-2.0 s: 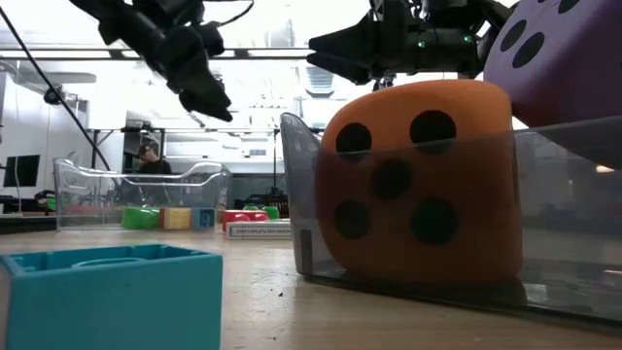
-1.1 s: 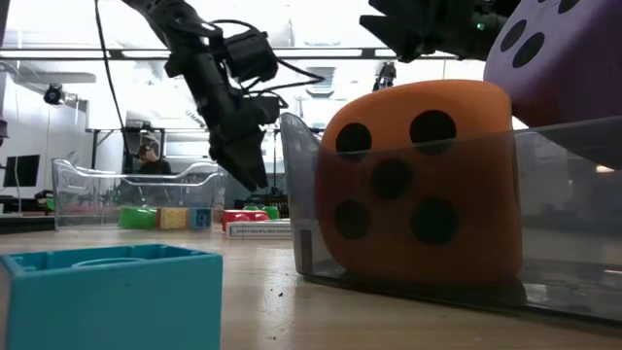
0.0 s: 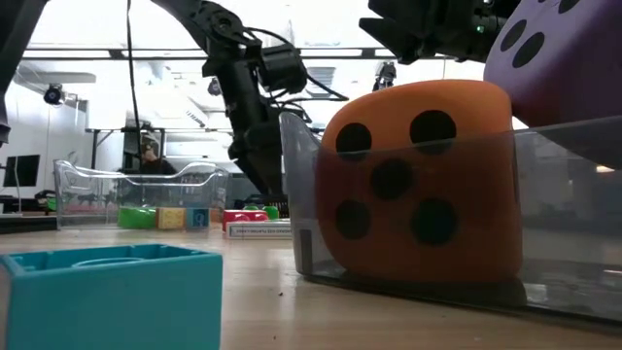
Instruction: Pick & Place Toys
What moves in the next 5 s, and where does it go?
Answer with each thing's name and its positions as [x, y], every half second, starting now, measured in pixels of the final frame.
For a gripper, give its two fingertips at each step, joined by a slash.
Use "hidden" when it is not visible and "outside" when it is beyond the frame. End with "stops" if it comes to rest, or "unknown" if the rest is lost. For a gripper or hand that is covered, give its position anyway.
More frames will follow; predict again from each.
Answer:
red toy brick: [245, 221] [245, 221] [244, 221] [250, 210] [255, 199] [255, 145] [196, 146] [185, 172] [193, 199] stops
robot's left gripper: [266, 195]/[278, 195] [257, 201]/[269, 202] [252, 217]/[258, 220] [254, 218]/[254, 218] [259, 209]/[259, 209] [275, 131]/[275, 131] [200, 128]/[201, 128] [190, 150]/[192, 149] [198, 137]/[209, 127] [247, 141]/[255, 131] [268, 185]/[276, 184]

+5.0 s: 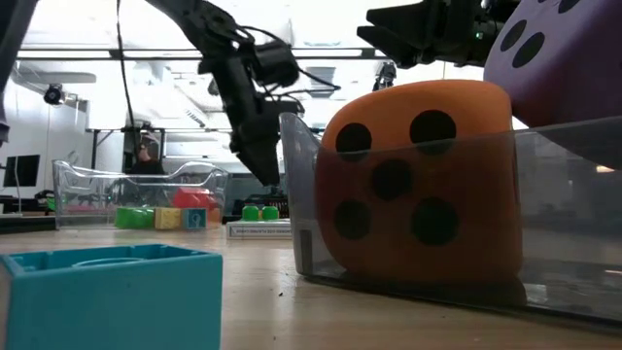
green toy brick: [260, 216] [260, 216] [260, 216] [260, 216] [233, 192] [205, 169] [182, 150] [178, 154] [175, 158] [187, 161] [202, 165]
robot's left gripper: [268, 185]/[276, 184] [260, 207]/[269, 210] [252, 227]/[258, 231] [254, 227]/[257, 229] [274, 154]/[277, 152] [222, 126]/[224, 120] [177, 169]/[184, 166] [164, 173]/[184, 163] [162, 172]/[182, 158] [185, 172]/[202, 155] [198, 163]/[214, 138]

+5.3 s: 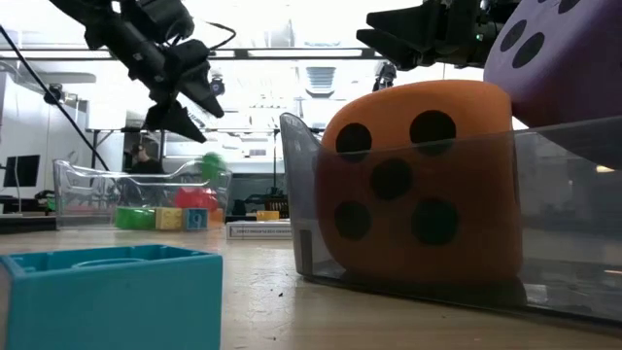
green toy brick: [212, 167] [207, 176] [201, 185] stops
robot's left gripper: [205, 141]/[221, 117] [219, 139]/[235, 118] [254, 94]/[258, 75] [211, 89]/[206, 74] [194, 71]/[189, 58] [193, 77]/[188, 64] [193, 75]/[189, 61] [191, 86]/[187, 73] [235, 137]/[230, 129] [271, 169]/[266, 170] [281, 188]/[278, 197]
robot's right gripper: [365, 33]/[357, 47] [365, 33]/[357, 47] [360, 48]/[356, 61] [294, 73]/[301, 85] [241, 149]/[258, 159] [248, 193]/[270, 197] [248, 193]/[269, 198] [236, 75]/[243, 86] [328, 61]/[327, 72] [372, 96]/[370, 102] [379, 110]/[376, 114]

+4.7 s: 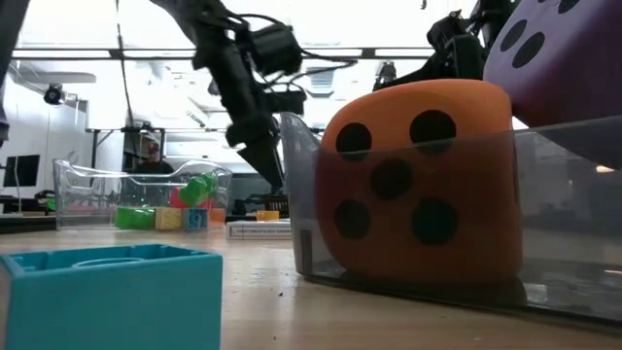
red toy brick: [191, 198] [191, 198] [191, 198] [191, 198] [191, 198] [191, 198] [187, 198] [179, 198] [177, 198] stops
green toy brick: [199, 189] [199, 189] [199, 189] [199, 189] [199, 189] [199, 189] [192, 189] [184, 189] [182, 189] [178, 189] [176, 189]
clear plastic bin with blocks: [142, 195] [142, 195] [142, 195] [142, 195] [142, 195] [142, 195] [137, 195] [130, 194] [128, 194] [124, 194] [121, 194]
robot's left gripper: [283, 180]/[280, 187] [276, 191]/[275, 198] [273, 210]/[273, 215] [269, 216]/[269, 218] [267, 200]/[268, 207] [258, 207]/[264, 213] [259, 212]/[268, 216] [256, 219]/[264, 218] [257, 218]/[265, 219] [259, 218]/[260, 218] [265, 212]/[270, 211]

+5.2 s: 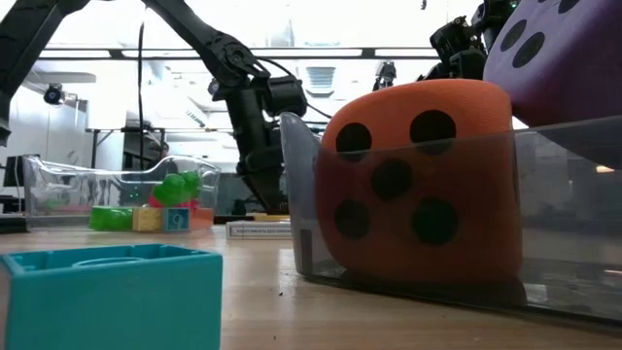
yellow toy piece: [270, 220] [272, 210] [275, 200] [267, 158] [225, 120] [172, 157] [155, 184] [155, 199] stops
robot's left gripper: [270, 210]/[277, 212] [267, 229]/[271, 232] [254, 223]/[257, 225] [297, 159]/[299, 155] [220, 125]/[219, 119] [164, 168]/[167, 167] [155, 169]/[166, 164] [207, 110]/[209, 97] [212, 82]/[211, 70] [184, 27]/[179, 7] [175, 25]/[169, 5]
robot's right gripper: [380, 113]/[376, 115] [380, 116]/[377, 119] [381, 117]/[377, 119] [380, 109]/[375, 113] [354, 89]/[349, 96] [337, 80]/[332, 89] [338, 90]/[332, 99] [318, 122]/[316, 130] [298, 122]/[297, 140] [270, 173]/[274, 181] [253, 232]/[258, 228]

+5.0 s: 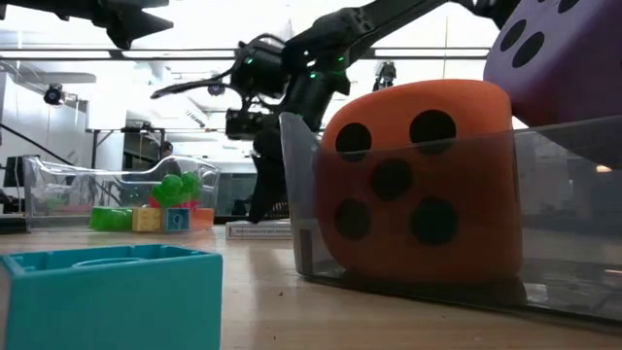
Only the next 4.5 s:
playing card box: [264, 229] [264, 229] [240, 204] [215, 178] [166, 165] [114, 180] [61, 219] [47, 229] stops
robot's left gripper: [175, 25]/[169, 5] [175, 25]/[169, 5] [176, 25]/[170, 6] [175, 27]/[170, 7] [175, 29]/[169, 9] [175, 29]/[169, 9] [177, 33]/[171, 13] [214, 64]/[201, 39] [194, 30]/outside [221, 21]/outside
robot's right gripper: [253, 228]/[258, 224] [264, 260]/[266, 247] [259, 250]/[261, 239] [208, 188]/[212, 189] [149, 155]/[157, 164] [215, 106]/[217, 113] [252, 144]/[254, 146] [270, 71]/[272, 86] [341, 71]/[336, 86] [343, 81]/[338, 94]

